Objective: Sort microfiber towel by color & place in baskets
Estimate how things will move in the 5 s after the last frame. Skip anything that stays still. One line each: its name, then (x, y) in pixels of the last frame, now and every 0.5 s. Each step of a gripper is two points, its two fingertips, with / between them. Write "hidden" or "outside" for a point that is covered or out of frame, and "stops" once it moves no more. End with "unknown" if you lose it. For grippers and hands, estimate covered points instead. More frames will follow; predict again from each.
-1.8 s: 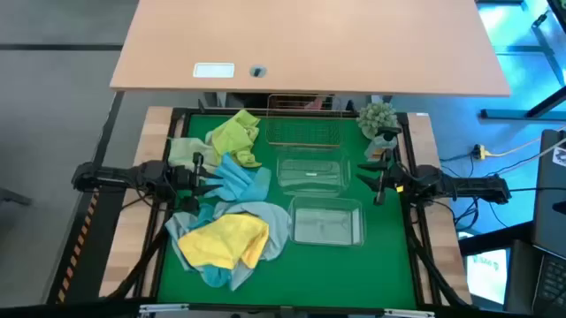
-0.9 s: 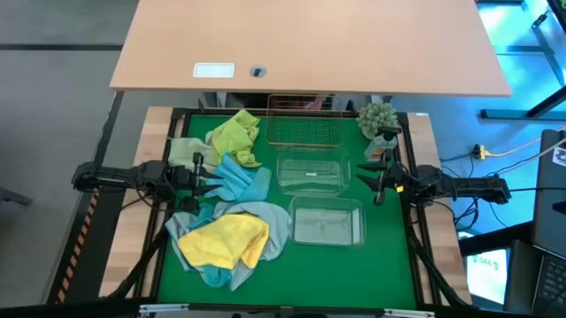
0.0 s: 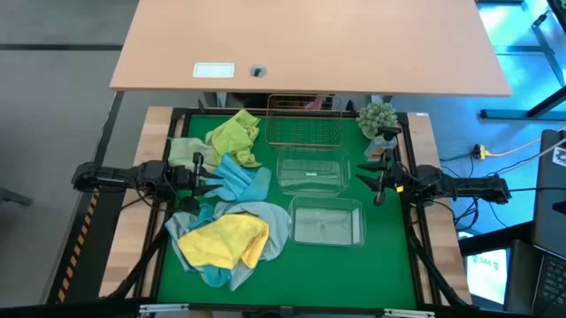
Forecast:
robot's left gripper: (224, 179)/(223, 186) (224, 180)/(223, 186) (223, 174)/(223, 180) (223, 168)/(223, 174) (222, 164)/(223, 169) (221, 159)/(222, 164) (219, 155)/(221, 159) (214, 147)/(219, 155) (211, 142)/(215, 150) (220, 149)/(225, 157) (229, 170)/(233, 179)

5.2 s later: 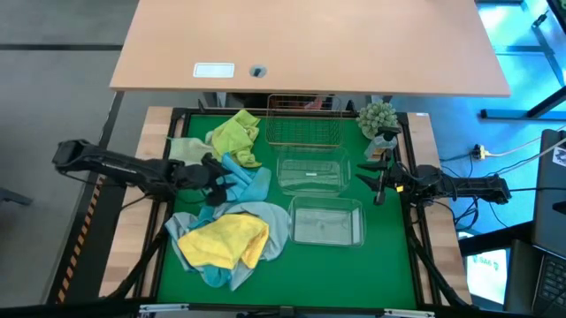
light blue towel: (237, 180) (237, 180) (239, 180) (248, 181) (260, 144) (276, 127) (294, 117) (307, 127) (302, 131) stops
robot's left gripper: (235, 175)/(238, 185) (235, 186)/(237, 196) (236, 190)/(237, 193) (251, 177)/(251, 177) (259, 131)/(259, 131) (276, 97)/(276, 97) (295, 109)/(295, 109) (303, 108)/(306, 112) (297, 110)/(301, 116) (263, 113)/(269, 118) (232, 134)/(238, 138)

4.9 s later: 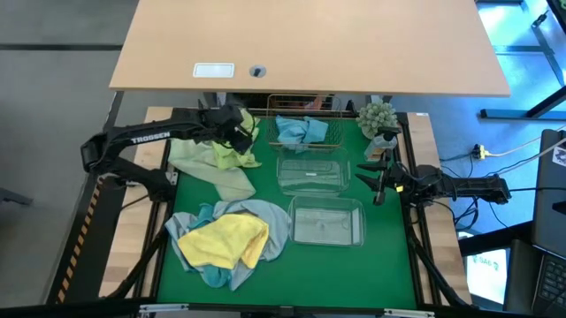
lime green towel: (234, 133) (234, 133) (234, 133) (234, 133) (240, 127) (246, 122) (262, 132) (281, 146) (294, 158) (302, 166) (302, 168)
robot's left gripper: (235, 133)/(240, 137) (220, 138)/(226, 142) (223, 138)/(229, 141) (226, 140)/(226, 140) (235, 120)/(235, 120) (243, 99)/(243, 99) (253, 104)/(253, 104) (277, 125)/(277, 125) (301, 135)/(301, 135) (311, 156)/(311, 156) (311, 162)/(311, 162)

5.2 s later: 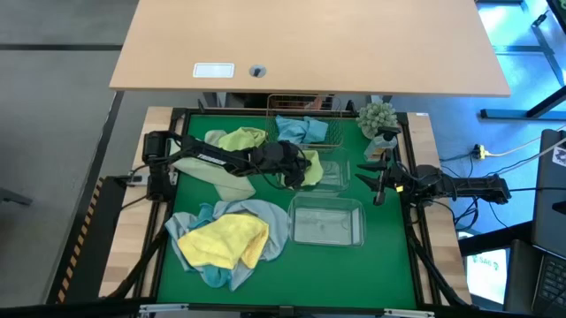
lime green towel: (241, 148) (241, 148) (241, 148) (241, 148) (241, 148) (241, 148) (242, 148) (250, 151) (270, 159) (292, 159) (294, 162)
robot's left gripper: (311, 162)/(311, 164) (311, 159)/(313, 164) (303, 150)/(305, 156) (265, 142)/(269, 148) (251, 151)/(254, 157) (249, 157)/(252, 163) (247, 162)/(249, 166) (259, 161)/(259, 161) (279, 149)/(279, 149) (295, 142)/(295, 142) (296, 148)/(296, 148)
robot's right gripper: (356, 174)/(357, 166) (356, 174)/(357, 166) (356, 174)/(357, 166) (356, 174)/(357, 166) (356, 174)/(357, 166) (356, 174)/(357, 166) (356, 174)/(357, 166) (362, 170)/(363, 162) (358, 168)/(359, 160) (342, 163)/(343, 154) (312, 153)/(315, 144)

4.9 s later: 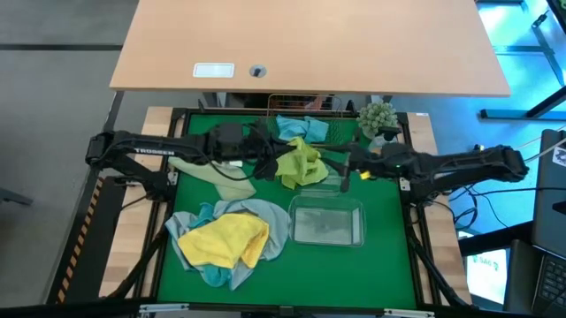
lime green towel: (294, 161) (294, 167) (294, 171) (296, 171) (304, 172) (311, 172) (316, 173) stops
robot's left gripper: (296, 146)/(296, 146) (297, 156)/(297, 156) (297, 160)/(297, 160) (297, 155)/(297, 160) (294, 145)/(296, 153) (293, 151)/(295, 159) (283, 181)/(284, 189) (260, 216)/(261, 224) (253, 231)/(254, 239) stops
robot's right gripper: (318, 156)/(321, 147) (295, 157)/(297, 147) (293, 160)/(294, 155) (298, 154)/(298, 154) (327, 139)/(327, 139) (325, 156)/(325, 156) (321, 163)/(321, 162) (318, 169)/(319, 165) (318, 173)/(320, 161) stops

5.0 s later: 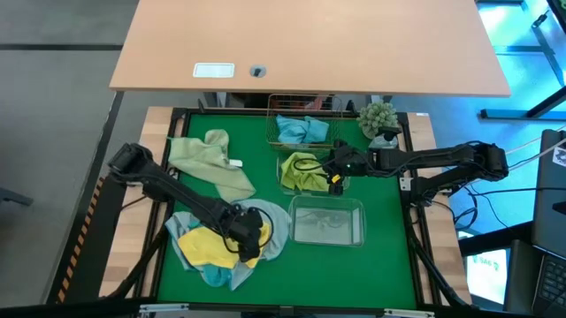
yellow towel: (223, 241) (223, 242) (225, 242) (257, 226) (290, 209) (317, 201) (321, 207) (321, 216) (320, 221) stops
golden yellow towel: (245, 244) (245, 244) (247, 244) (259, 242) (271, 240) stops
robot's left gripper: (250, 233)/(254, 243) (249, 236)/(249, 237) (256, 236)/(256, 236) (274, 223)/(274, 223) (303, 200)/(303, 200) (324, 187)/(324, 187) (340, 203)/(340, 203) (342, 211)/(342, 211) (325, 214)/(325, 214) (329, 210)/(328, 218) (320, 207)/(319, 217)
robot's right gripper: (318, 173)/(320, 161) (318, 173)/(319, 161) (318, 173)/(319, 161) (313, 168)/(315, 156) (319, 164)/(321, 151) (322, 162)/(324, 149) (332, 155)/(335, 141) (343, 155)/(346, 141) (344, 164)/(345, 150) stops

